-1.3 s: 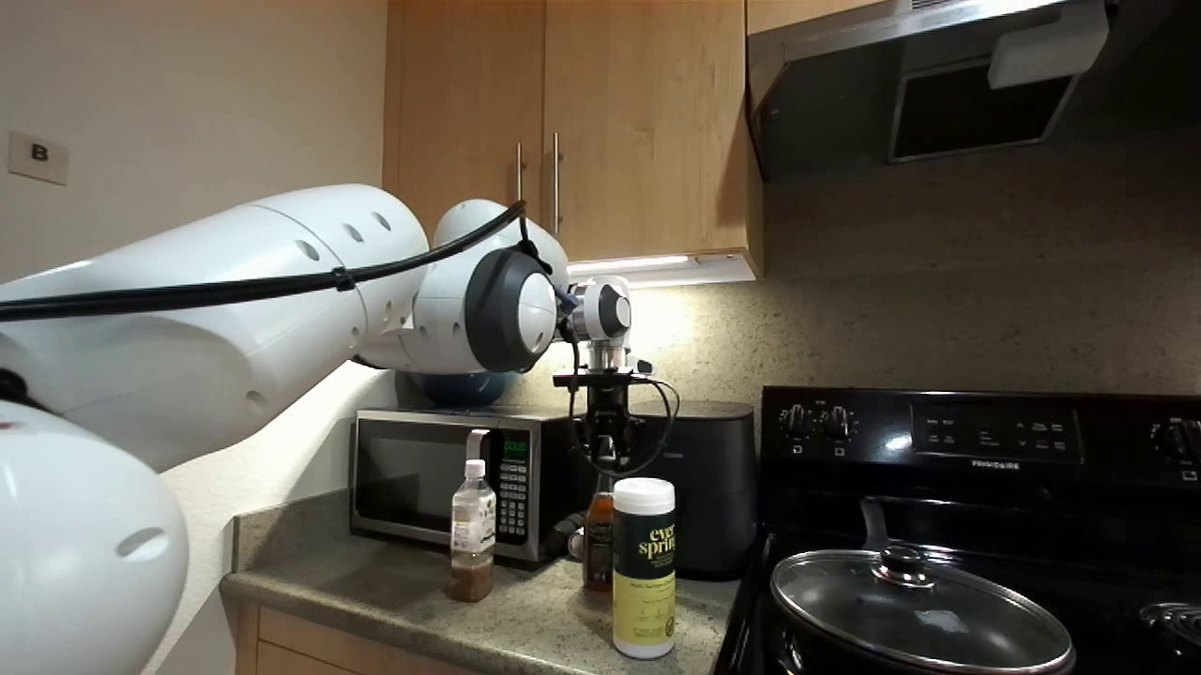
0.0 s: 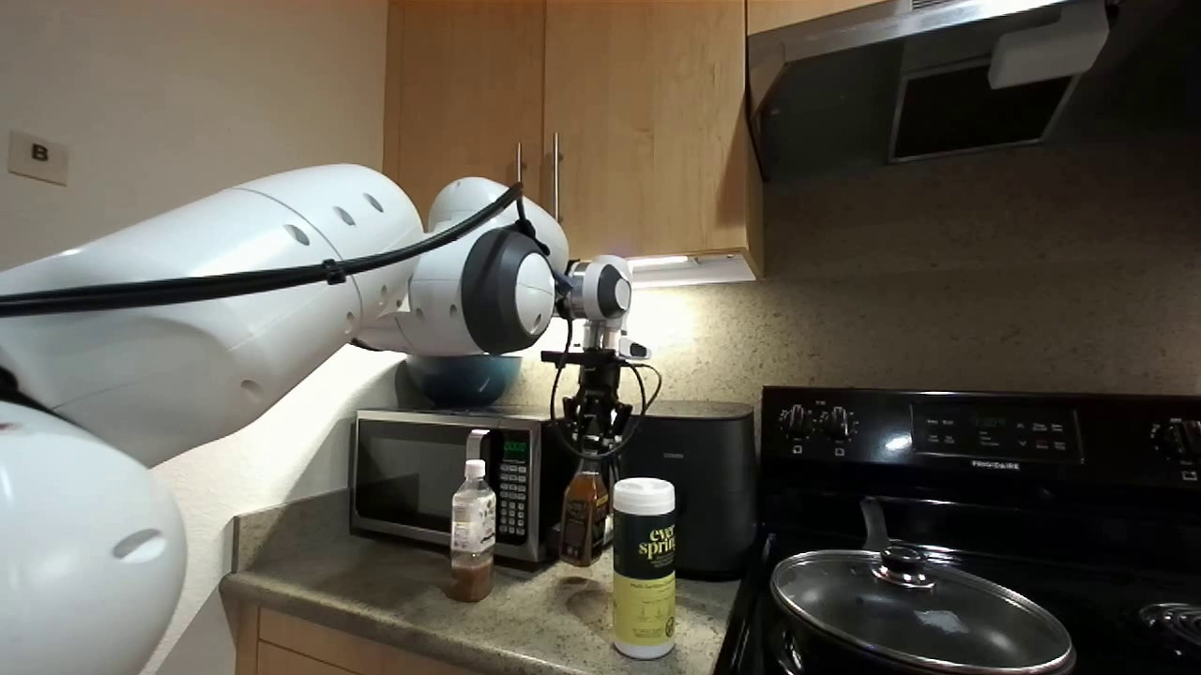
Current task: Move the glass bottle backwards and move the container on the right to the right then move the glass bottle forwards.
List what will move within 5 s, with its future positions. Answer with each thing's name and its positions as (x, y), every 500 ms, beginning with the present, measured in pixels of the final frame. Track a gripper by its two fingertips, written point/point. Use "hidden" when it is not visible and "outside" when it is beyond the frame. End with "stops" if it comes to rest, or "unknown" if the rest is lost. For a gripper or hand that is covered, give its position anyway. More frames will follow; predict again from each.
glass bottle with amber liquid: (584, 512) (576, 521) (568, 530) (561, 538) (561, 541) (569, 541) (566, 546) (556, 554) stops
gripper: (602, 460)/(583, 456) (601, 467)/(582, 463) (589, 474)/(570, 473) (578, 478)/(558, 476) (578, 483)/(558, 482) (583, 483)/(563, 481) (582, 488)/(564, 485) (570, 494)/(551, 491) (562, 498)/(543, 494) (573, 488)/(539, 481) (579, 466)/(541, 459)

